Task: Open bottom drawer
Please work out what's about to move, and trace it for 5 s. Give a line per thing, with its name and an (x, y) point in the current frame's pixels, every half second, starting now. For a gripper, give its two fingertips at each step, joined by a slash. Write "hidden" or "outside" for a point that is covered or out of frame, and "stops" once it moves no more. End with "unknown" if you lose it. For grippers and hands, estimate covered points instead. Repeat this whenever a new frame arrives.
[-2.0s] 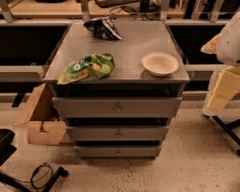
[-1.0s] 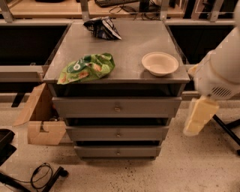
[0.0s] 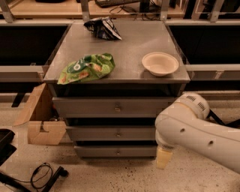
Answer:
robot gripper with yellow fingers: (160, 168)/(162, 121) (156, 172)/(157, 128) (154, 172)/(155, 130) (150, 173)/(152, 134) (145, 175)/(147, 140) (142, 175)/(144, 143) (142, 174)/(141, 142) (144, 174)/(144, 143) (147, 176)/(149, 145) (146, 174)/(146, 145) (144, 172)/(145, 144)

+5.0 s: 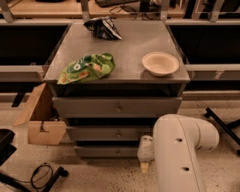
robot gripper with yellow fingers: (144, 172)/(145, 144) (145, 168)/(145, 144) (145, 163)/(145, 145) (145, 158)/(145, 147) (145, 156)/(145, 149) (147, 158)/(146, 151) (147, 159)/(147, 153) (148, 159)/(147, 154) (148, 159)/(147, 154) (148, 163)/(147, 152) (148, 173)/(148, 145)

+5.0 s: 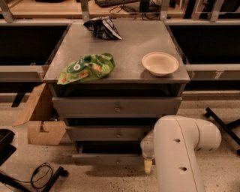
robot gripper with yellow fingers: (148, 173)/(148, 145) (149, 176)/(149, 150) (149, 174)/(149, 154) (149, 170)/(149, 157) (149, 168)/(148, 159) (148, 167)/(148, 160) (149, 167)/(148, 161) (149, 167)/(148, 161) (149, 167)/(148, 161) (149, 170)/(148, 160) (149, 178)/(148, 154)

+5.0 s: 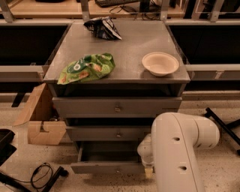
robot gripper with yellow fingers: (149, 178)/(148, 154) (149, 182)/(148, 150) (150, 186)/(148, 155) (150, 188)/(149, 161) (150, 182)/(149, 164) (150, 180)/(149, 165) (147, 177)/(146, 165) (146, 175)/(145, 165) (143, 173)/(143, 166) (142, 173)/(142, 167) (141, 173)/(141, 167)

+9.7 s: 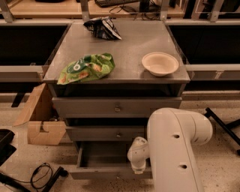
robot gripper with yellow fingers: (138, 174)/(138, 168) (138, 181)/(138, 160) (140, 180)/(139, 158) (143, 173)/(142, 158) (146, 167)/(145, 158) (151, 167)/(150, 160) (155, 167)/(155, 162) (155, 168)/(154, 164) (154, 170)/(154, 165) (154, 170)/(153, 166) (153, 171)/(152, 167)

